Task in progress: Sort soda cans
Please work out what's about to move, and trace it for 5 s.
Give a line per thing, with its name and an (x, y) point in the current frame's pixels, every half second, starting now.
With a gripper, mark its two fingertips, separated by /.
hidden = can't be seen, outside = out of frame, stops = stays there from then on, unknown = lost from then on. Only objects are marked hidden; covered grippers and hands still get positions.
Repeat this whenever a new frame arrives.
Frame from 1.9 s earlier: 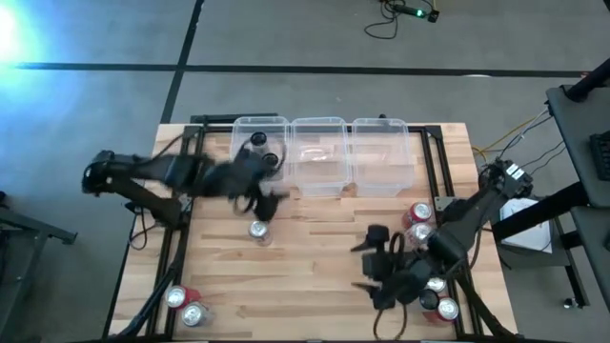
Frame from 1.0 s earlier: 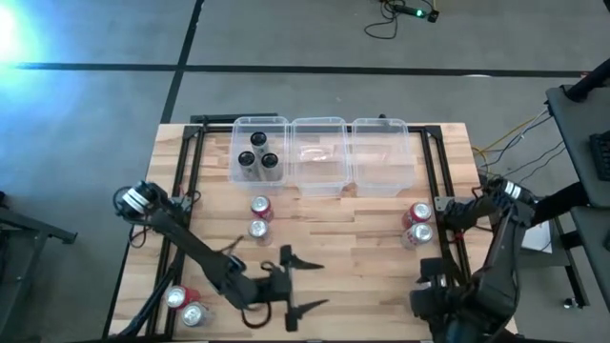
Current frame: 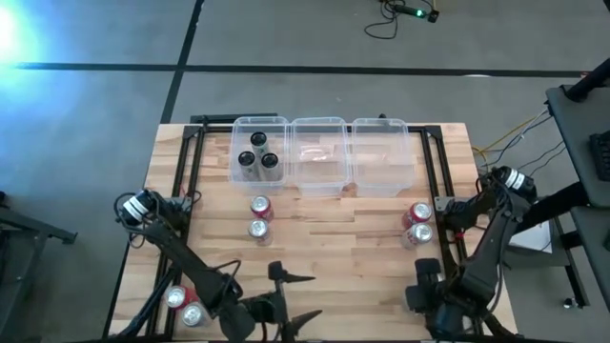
left gripper: (315, 278)/(322, 311) (293, 258)/(297, 290) (274, 237)/(280, 267) (275, 235)/(283, 262) (293, 235)/(301, 262) (305, 216)/(314, 242) (310, 212)/(317, 236) (312, 215)/(319, 238) (315, 219)/(321, 241) (315, 215)/(315, 239) (315, 215)/(311, 238)
right gripper: (413, 290)/(415, 307) (354, 254)/(359, 272) (312, 218)/(317, 234) (310, 223)/(315, 239) (311, 215)/(319, 242) (358, 219)/(360, 249) (384, 244)/(379, 273) (380, 245)/(375, 273) (376, 246)/(372, 272) stops

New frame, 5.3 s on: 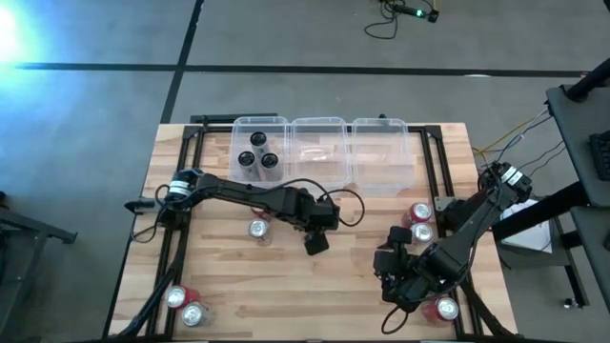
left gripper: (315, 220)/(311, 237) (315, 221)/(310, 237) (309, 205)/(304, 222) (284, 166)/(287, 180) (262, 129)/(273, 140) (262, 127)/(274, 137) (264, 132)/(277, 142) (263, 134)/(277, 143) stops

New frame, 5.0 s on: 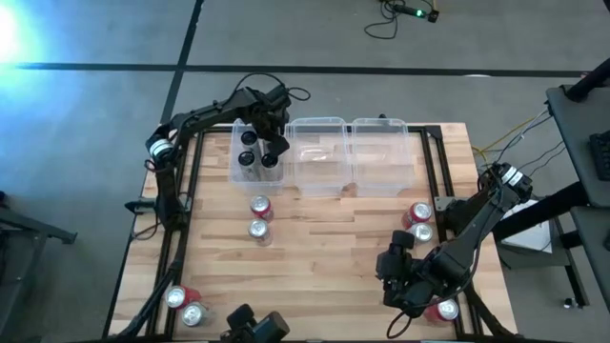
left gripper: (261, 137)/(277, 144) (260, 136)/(279, 144) (260, 137)/(280, 145) (259, 137)/(280, 146) (258, 132)/(280, 141) (257, 122)/(280, 133) (253, 144)/(272, 161) (243, 208)/(253, 234) (244, 243)/(257, 267) (241, 234)/(255, 253) (246, 233)/(261, 250)
right gripper: (381, 253)/(376, 277) (381, 253)/(376, 277) (381, 253)/(376, 277) (381, 253)/(376, 277) (381, 253)/(376, 278) (376, 251)/(373, 278) (365, 248)/(360, 274) (356, 256)/(353, 284) (351, 261)/(350, 290) stops

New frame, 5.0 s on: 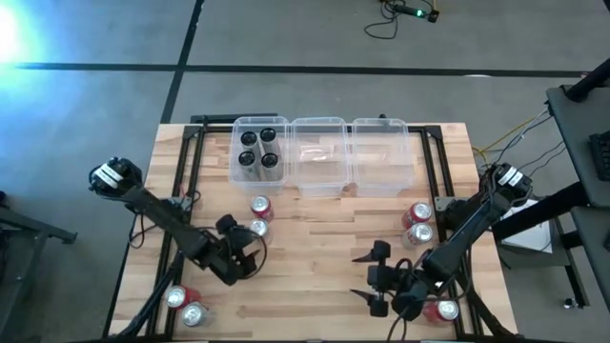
silver soda can: (260, 232) (272, 245) (299, 256) (317, 264) (320, 266) (318, 266) (318, 267) (321, 269) (324, 265) hidden hidden
left gripper: (246, 233)/(261, 250) (264, 237)/(279, 256) (296, 247)/(303, 269) (316, 253)/(319, 278) (318, 254)/(323, 279) (311, 252)/(314, 281) (302, 251)/(305, 278) (303, 247)/(308, 272) (312, 248)/(317, 272) stops
right gripper: (352, 261)/(350, 290) (351, 259)/(348, 288) (350, 257)/(346, 285) (343, 254)/(341, 283) (329, 251)/(330, 279) (313, 252)/(313, 278) (311, 254)/(310, 278) (315, 256)/(315, 283) (319, 254)/(319, 277) stops

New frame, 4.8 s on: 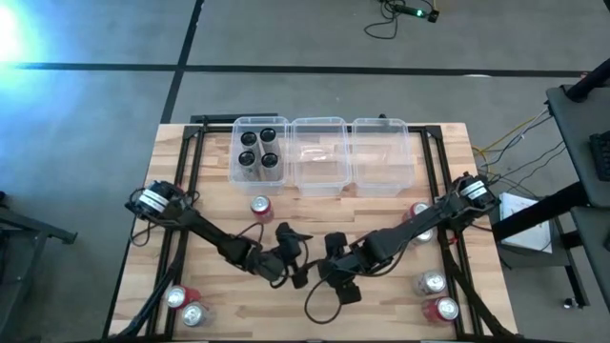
left gripper: (314, 236)/(319, 261) (311, 254)/(317, 278) (315, 248)/(320, 273) (308, 250)/(316, 274) (302, 251)/(310, 275) (303, 252)/(312, 275) (304, 254)/(313, 276) (302, 252)/(311, 274) (294, 248)/(304, 267) (287, 245)/(298, 263) (280, 244)/(292, 260)
right gripper: (319, 256)/(322, 279) (320, 258)/(325, 280) (324, 256)/(328, 278) (327, 255)/(332, 277) (327, 242)/(332, 264) (324, 208)/(328, 229) (320, 175)/(324, 195) (320, 155)/(324, 175) (323, 158)/(329, 178) (324, 156)/(329, 179) (323, 152)/(329, 181)

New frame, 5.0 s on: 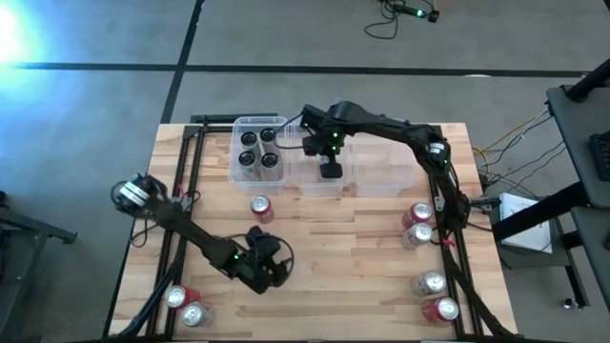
silver soda can: (197, 314) (197, 314) (197, 314) (197, 314) (197, 314) (197, 315) (197, 316) (198, 313) (216, 303) (234, 293) (248, 285)
left gripper: (280, 244)/(292, 260) (259, 252)/(270, 275) (238, 264)/(240, 291) (206, 294)/(206, 322) (195, 302)/(194, 331) (196, 303)/(194, 330) (198, 305)/(195, 328) (200, 302)/(197, 325) (218, 292)/(215, 315) (236, 282)/(233, 304) (251, 273)/(248, 296)
right gripper: (323, 152)/(329, 181) (329, 160)/(335, 191) (319, 227)/(325, 257) (317, 250)/(318, 280) (310, 254)/(308, 285) (307, 257)/(305, 287) (307, 261)/(304, 292) stops

